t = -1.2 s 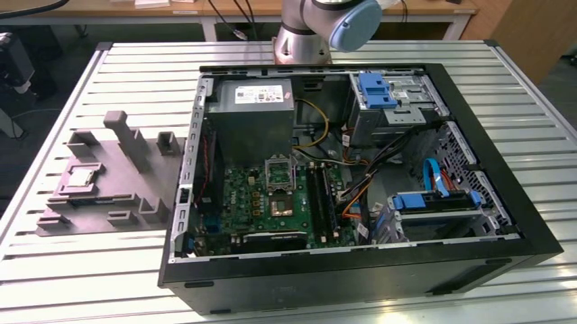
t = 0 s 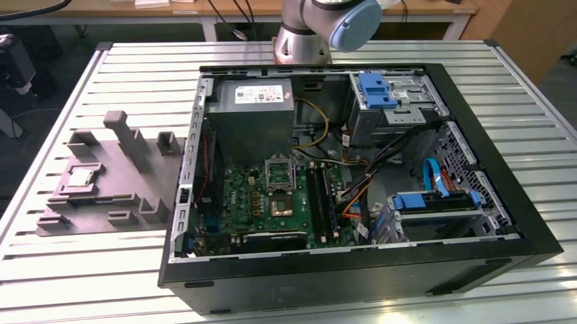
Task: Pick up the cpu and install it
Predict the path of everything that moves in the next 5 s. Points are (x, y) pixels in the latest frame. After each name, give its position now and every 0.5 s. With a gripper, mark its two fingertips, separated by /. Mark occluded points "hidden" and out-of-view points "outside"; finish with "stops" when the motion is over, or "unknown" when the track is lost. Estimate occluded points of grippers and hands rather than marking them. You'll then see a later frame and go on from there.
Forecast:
gripper: (33, 110)/outside (36, 113)/(1, 114) (36, 114)/(2, 115) (37, 114)/(2, 115) (37, 115)/(3, 116) (38, 115)/(3, 116) (38, 115)/(4, 117) (38, 116)/(4, 118) (39, 118)/(5, 120) stops

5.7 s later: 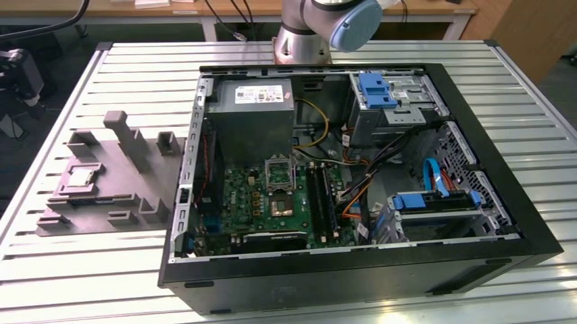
gripper: (41, 121)/(7, 123) (42, 122)/(7, 124) (43, 123)/(8, 126) (43, 125)/(9, 127) (44, 125)/(10, 128) (44, 126)/(10, 129) (45, 127)/(11, 129) (48, 131)/(14, 133) (48, 131)/(14, 133) (49, 132)/(15, 134) (52, 134)/(19, 137)

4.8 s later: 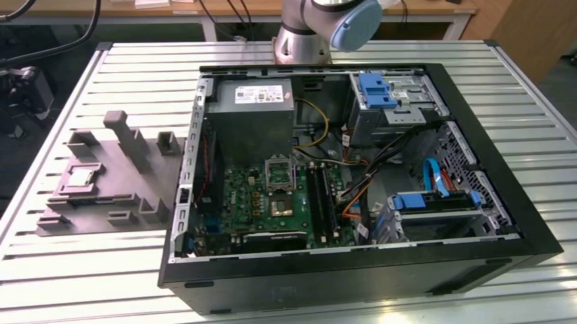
gripper: (51, 133)/(18, 136) (53, 135)/(20, 138) (54, 136)/(21, 138) (55, 136)/(23, 138) (59, 137)/(26, 140) (61, 140)/(29, 143) (62, 140)/(29, 144) (62, 141)/(30, 144) (64, 143)/(32, 147) stops

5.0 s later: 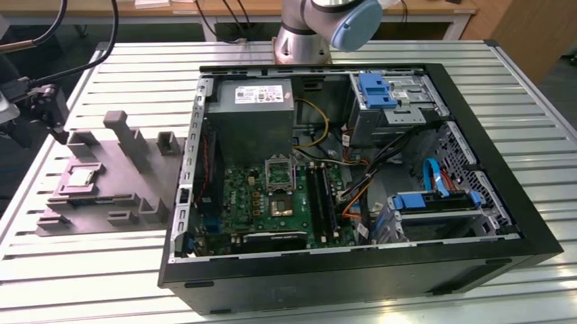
gripper: (66, 146)/(34, 150) (69, 149)/(37, 153) (71, 152)/(40, 155) (74, 155)/(44, 158) (74, 156)/(44, 158) (75, 156)/(45, 159) (76, 158)/(46, 160) (77, 159)/(47, 161) (78, 160)/(49, 163) (80, 162)/(51, 164) (82, 164)/(52, 166)

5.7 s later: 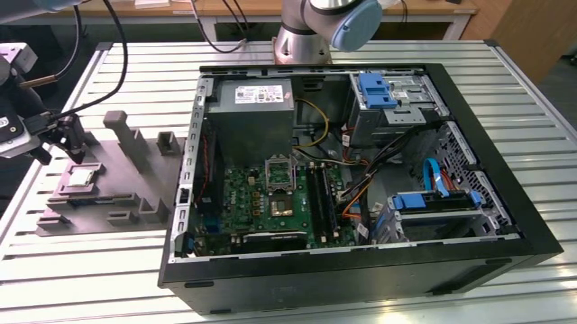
gripper: (82, 165)/(53, 167) (82, 165)/(53, 167) (83, 166)/(54, 168) (85, 168)/(57, 170) (87, 170)/(59, 171) (88, 171)/(60, 173) (89, 173)/(62, 174) (91, 174)/(63, 176) (92, 176)/(64, 178) stops

